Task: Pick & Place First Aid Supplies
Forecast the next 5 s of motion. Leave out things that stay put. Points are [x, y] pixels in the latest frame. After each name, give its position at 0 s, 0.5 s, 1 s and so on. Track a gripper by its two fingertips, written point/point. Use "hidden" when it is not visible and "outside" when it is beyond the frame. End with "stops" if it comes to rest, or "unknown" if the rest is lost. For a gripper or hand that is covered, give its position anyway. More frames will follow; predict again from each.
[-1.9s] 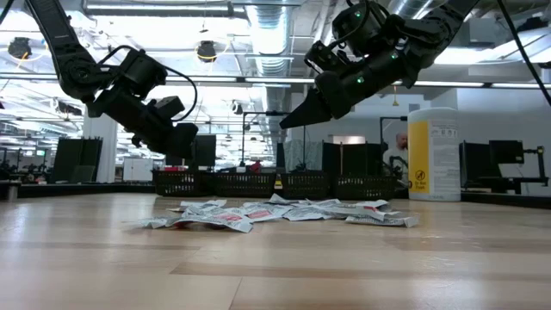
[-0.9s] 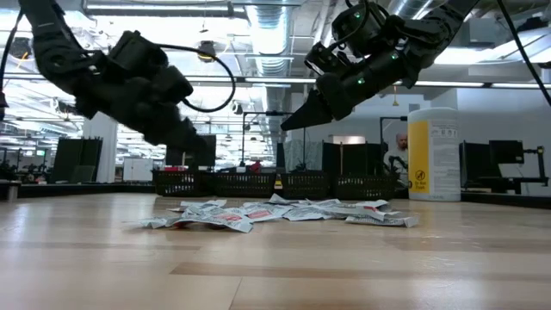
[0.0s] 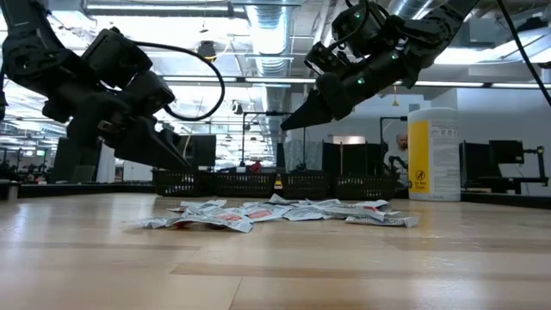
white first aid packet: [203, 205] [203, 205] [203, 205] [204, 205] [204, 205] [205, 205] [210, 191] [223, 127] [222, 43] [216, 12] [217, 9]
robot's left gripper: [188, 167]/[182, 166] [195, 169]/[189, 167] [194, 175]/[190, 173] [198, 202]/[194, 200] [193, 214]/[191, 214] [194, 212]/[194, 212] [205, 195]/[205, 195] [226, 122]/[226, 122] [223, 51]/[223, 50] [213, 18]/[213, 17] [216, 22]/[216, 22]
robot's right gripper: [281, 128]/[282, 128] [281, 128]/[282, 128] [281, 128]/[282, 128] [281, 128]/[282, 128] [281, 127]/[282, 127] [281, 127]/[282, 127] [281, 127]/[282, 127] [281, 128]/[282, 128] [280, 126]/[281, 126] [275, 114]/[275, 116] [254, 127]/[254, 124]

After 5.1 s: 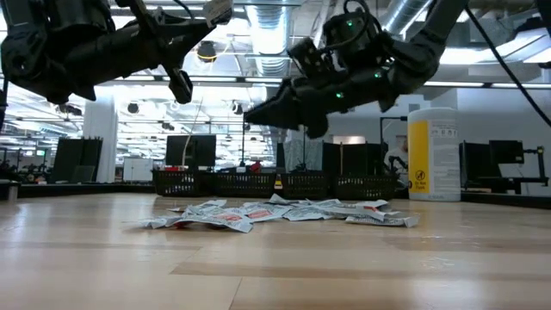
white first aid packet: [218, 9] [213, 4] [210, 1] hidden hidden hidden [204, 118] [189, 146] hidden hidden hidden
robot's left gripper: [216, 22]/[216, 21] [210, 10]/[210, 10] outside outside outside outside [202, 118]/[202, 118] [181, 147]/[181, 147] [180, 152]/[185, 151] [199, 134]/[202, 132] [192, 154]/[193, 150]
robot's right gripper: [245, 120]/[245, 117] [235, 79]/[237, 77] [236, 77]/[238, 75] [236, 83]/[238, 80] [238, 94]/[239, 91] [244, 112]/[245, 109] [250, 123]/[250, 122] [249, 122]/[250, 121] [250, 124]/[250, 123] [268, 154]/[266, 152] [282, 168]/[281, 167]

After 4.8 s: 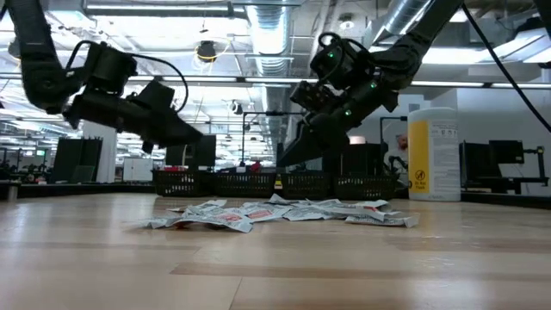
robot's left gripper: [200, 142]/[203, 138] [187, 156]/[186, 151] [187, 149]/[184, 144] [187, 146]/[185, 141] [188, 143]/[185, 137] stops
robot's right gripper: [278, 165]/[277, 164] [281, 168]/[280, 166] [299, 188]/[294, 185] [319, 201]/[314, 198] [348, 144]/[342, 144] [378, 161]/[370, 163] [359, 178]/[351, 176] [387, 176]/[370, 171] [383, 175]/[368, 171] [356, 206]/[343, 197] [366, 215]/[354, 206]

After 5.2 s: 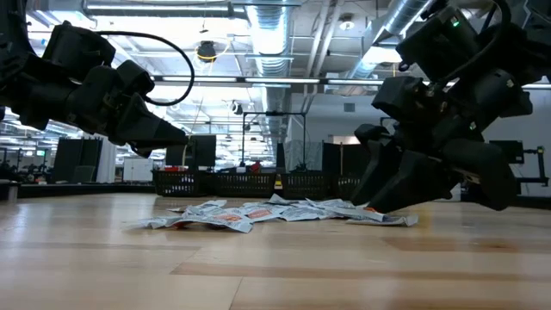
white first aid packet: [363, 208] [362, 208] [337, 124] [312, 41] [308, 68] [287, 99] [258, 122] hidden hidden hidden hidden
robot's right gripper: [368, 216]/[355, 207] [362, 214]/[362, 213] [328, 134]/[328, 134] [309, 31]/[309, 31] [305, 53]/[305, 53] [276, 93]/[276, 93] [244, 134]/[244, 134] [235, 132]/[238, 134] [249, 130]/[254, 131] [273, 159]/[271, 160] [276, 177]/[272, 176]

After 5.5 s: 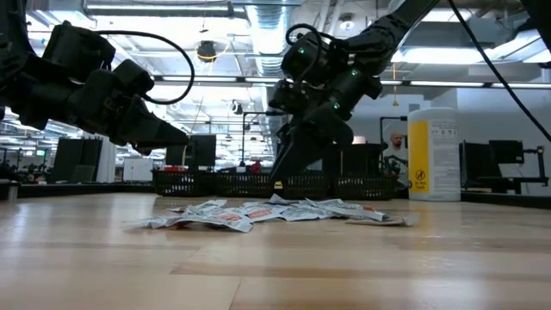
white first aid packet: [284, 201] [286, 202] [287, 202] [282, 198] [268, 181] [251, 160] [251, 133] [261, 129] hidden hidden hidden
robot's right gripper: [275, 180]/[271, 179] [273, 209]/[270, 206] [275, 205]/[273, 203] [268, 197]/[268, 197] [245, 163]/[245, 163] [241, 155]/[241, 155] [245, 125]/[245, 125] [258, 123]/[258, 123] [255, 115]/[255, 115] stops

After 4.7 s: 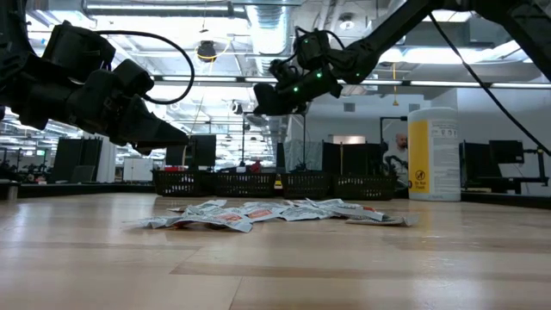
robot's left gripper: [188, 140]/[184, 135] [188, 140]/[184, 136] [188, 140]/[184, 136] [188, 140]/[184, 136] [188, 140]/[184, 135] [188, 140]/[184, 135] [188, 140]/[184, 135] [181, 151]/[177, 147] [167, 140]/[157, 133] [173, 165]/[165, 161] [181, 197]/[172, 195]
robot's right gripper: [255, 113]/[256, 113] [254, 112]/[258, 112] [252, 117]/[255, 118] [237, 146]/[238, 147] [229, 143]/[229, 144] [229, 117]/[224, 120] [231, 118]/[224, 121] [249, 160]/[243, 161] [230, 149]/[226, 151] [228, 155]/[228, 158] [227, 159]/[228, 161]

